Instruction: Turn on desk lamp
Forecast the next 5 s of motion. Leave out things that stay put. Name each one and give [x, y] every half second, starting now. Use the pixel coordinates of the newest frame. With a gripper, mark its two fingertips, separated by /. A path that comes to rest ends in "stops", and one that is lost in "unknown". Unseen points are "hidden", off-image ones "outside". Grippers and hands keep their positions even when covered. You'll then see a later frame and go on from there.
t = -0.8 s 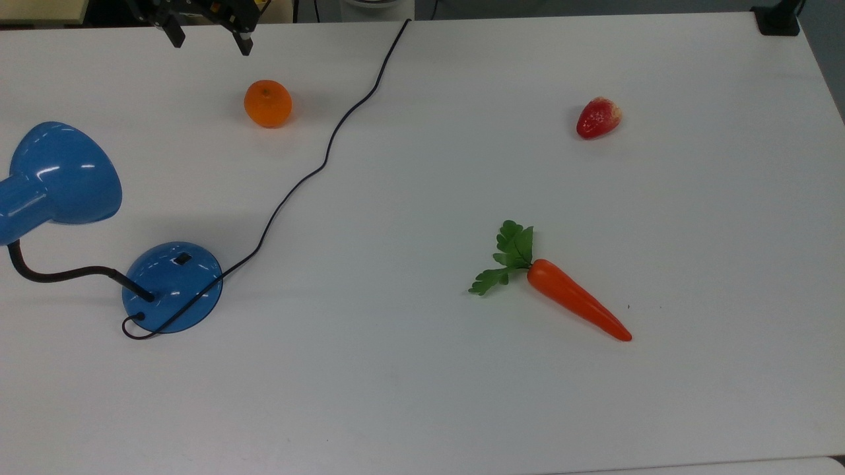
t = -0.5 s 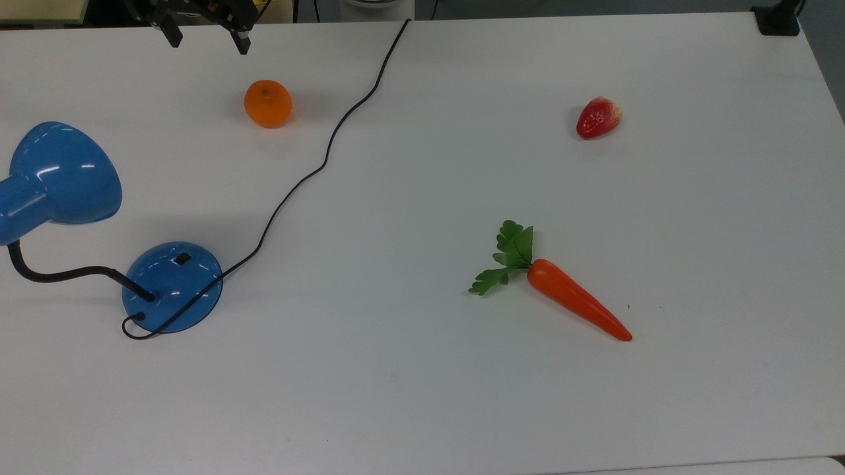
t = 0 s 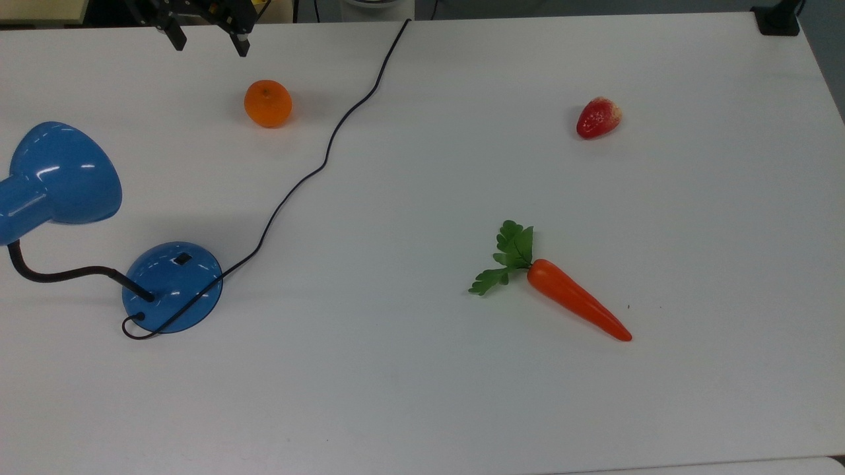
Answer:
gripper: [184, 46]/[242, 51] [212, 53]/[216, 54] [203, 65]/[204, 65] [179, 111]/[181, 111] [176, 166]/[178, 167] [189, 198]/[190, 199] [185, 223]/[186, 224] [180, 244]/[180, 244] [181, 254]/[182, 254] stops

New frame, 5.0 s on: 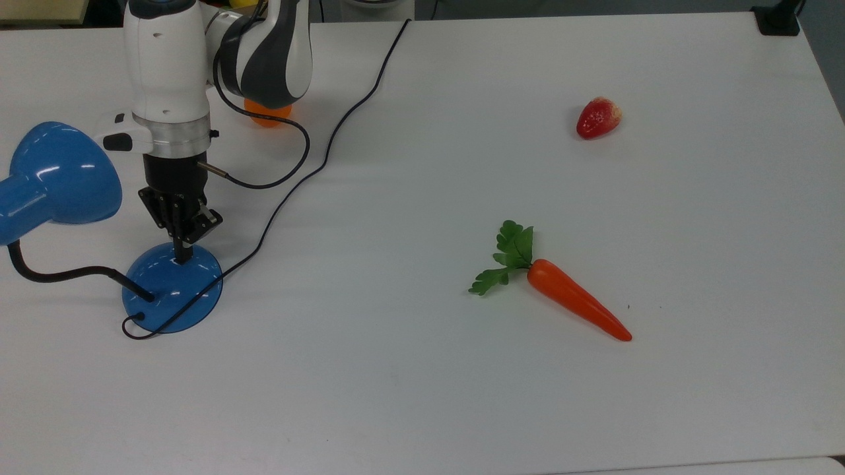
gripper: [184, 256]/[185, 257] [180, 258]/[181, 258] [180, 259]/[181, 260] [179, 260]/[180, 261] [178, 265]/[178, 265] [176, 265]/[177, 265] [163, 242]/[163, 243] [193, 176]/[196, 177] [239, 114]/[248, 116] [234, 60]/[276, 61] [222, 29]/[285, 28]

